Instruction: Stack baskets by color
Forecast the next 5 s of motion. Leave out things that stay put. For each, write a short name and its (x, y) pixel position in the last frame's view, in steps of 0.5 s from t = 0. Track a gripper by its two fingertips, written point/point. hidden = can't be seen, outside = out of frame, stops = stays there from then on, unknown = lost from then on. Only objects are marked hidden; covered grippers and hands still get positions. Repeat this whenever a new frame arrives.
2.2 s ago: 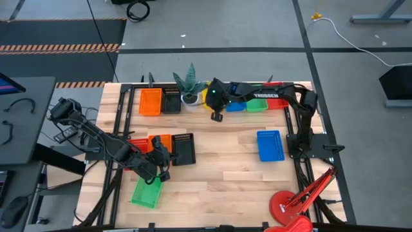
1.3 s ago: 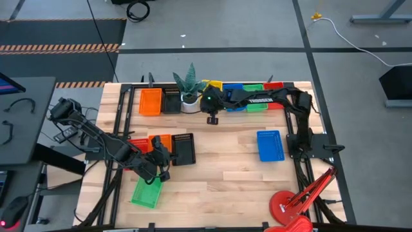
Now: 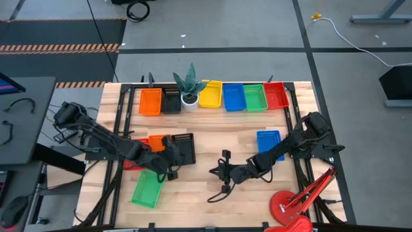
black plastic basket: (183, 149) (183, 149) (183, 149) (181, 148) (180, 146) (177, 131) (170, 106) (170, 103) (170, 100) stops
robot's left gripper: (186, 156)/(186, 157) (188, 162)/(188, 171) (188, 162)/(189, 169) (183, 160)/(183, 161) (183, 147)/(183, 148) (176, 136)/(176, 136) (170, 112)/(170, 112) (169, 106)/(169, 106) (172, 105)/(172, 105) (170, 105)/(171, 106) (171, 100)/(173, 106)

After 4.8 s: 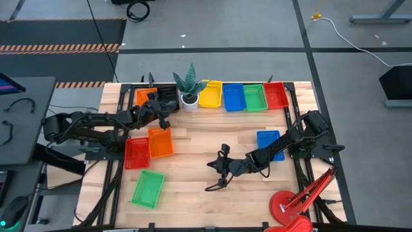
orange plastic basket: (161, 142) (161, 142) (161, 142) (161, 142) (161, 142) (161, 142) (161, 141) (161, 141) (162, 140) (150, 115) (146, 98)
robot's left gripper: (170, 102)/(171, 106) (171, 98)/(174, 104) (168, 105)/(169, 105) (169, 109)/(169, 110) (174, 106)/(174, 106) (176, 145)/(176, 145) (166, 159)/(166, 160) (165, 154)/(166, 161) (166, 155)/(166, 155) (158, 130)/(158, 130) (153, 110)/(153, 110)

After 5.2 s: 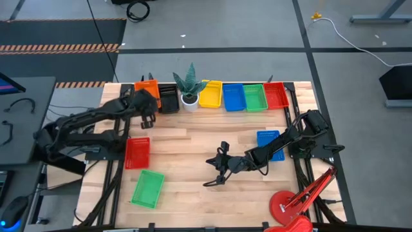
robot's left gripper: (153, 108)/(153, 109) (150, 106)/(150, 107) (150, 107)/(150, 109) (151, 104)/(153, 111) (140, 92)/(140, 93) (136, 90)/(136, 90) (133, 92)/(133, 92) (138, 93)/(138, 94) (140, 88)/(141, 88) (150, 89)/(150, 89) (171, 131)/(171, 131)
robot's right gripper: (206, 162)/(206, 161) (206, 161)/(206, 161) (206, 161)/(206, 161) (206, 161)/(206, 161) (206, 161)/(206, 161) (205, 161)/(206, 161) (205, 161)/(205, 161) (205, 161)/(205, 161) (205, 161)/(205, 160) (207, 160)/(207, 160) (226, 156)/(226, 156)

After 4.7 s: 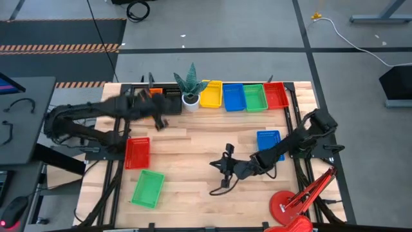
blue plastic basket: (270, 146) (270, 146) (270, 146) (258, 140) (238, 130) (234, 92) (236, 94) (235, 96) stops
robot's left gripper: (163, 106)/(163, 106) (174, 140)/(174, 141) (178, 149)/(178, 149) stops
robot's right gripper: (209, 163)/(209, 163) (242, 151)/(242, 151) (268, 160)/(269, 155) (272, 166)/(270, 161) (240, 146)/(240, 146) (233, 106)/(233, 106) (235, 108)/(235, 107) (235, 110)/(235, 105) (237, 116)/(237, 115) (229, 112)/(229, 112) (231, 113)/(231, 113)

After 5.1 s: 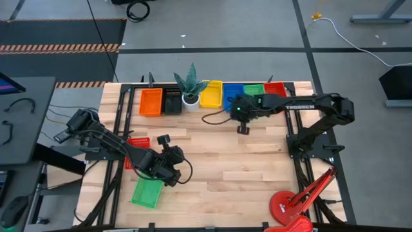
green plastic basket: (147, 189) (147, 189) (147, 189) (152, 186) (172, 172) (193, 158) (210, 147) (210, 149) (210, 148) (210, 148) (215, 145)
robot's left gripper: (180, 150)/(180, 150) (152, 178)/(152, 179) (133, 204)/(131, 210) (145, 201)/(143, 206) (174, 185)/(174, 185) (206, 158)/(206, 158) (207, 158)/(207, 161) (193, 157)/(193, 164) (178, 165)/(179, 170) (177, 161)/(179, 166) (178, 161)/(179, 166)
robot's right gripper: (236, 117)/(236, 117) (215, 160)/(215, 160) (209, 166)/(209, 165) (208, 166)/(208, 166) (221, 178)/(221, 177) (230, 174)/(230, 174) (224, 171)/(224, 171) (215, 167)/(215, 166) (203, 167)/(203, 161) (202, 167)/(203, 161) (206, 164)/(206, 162)

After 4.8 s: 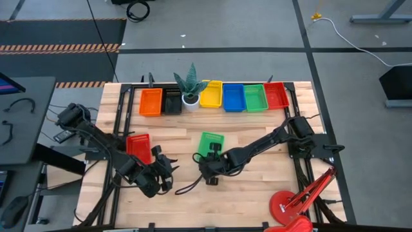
green plastic basket: (210, 148) (222, 140) (244, 118) (259, 99) (254, 99) (255, 101) (255, 101) (255, 99) stops
robot's left gripper: (178, 161)/(179, 166) (178, 161)/(179, 166) (178, 161)/(179, 166) (178, 161)/(179, 166) (178, 161)/(179, 166) (178, 161)/(179, 166) (178, 161)/(180, 166) (178, 161)/(180, 166) (178, 161)/(180, 166) (168, 168)/(168, 173) (143, 171)/(144, 175)
robot's right gripper: (204, 165)/(205, 160) (212, 163)/(212, 162) (249, 129)/(249, 129) (256, 109)/(256, 109) (252, 113)/(252, 113) (254, 112)/(254, 107) (252, 128)/(251, 125) (256, 114)/(256, 114) (253, 111)/(253, 111) (231, 131)/(231, 131) (210, 159)/(210, 158)

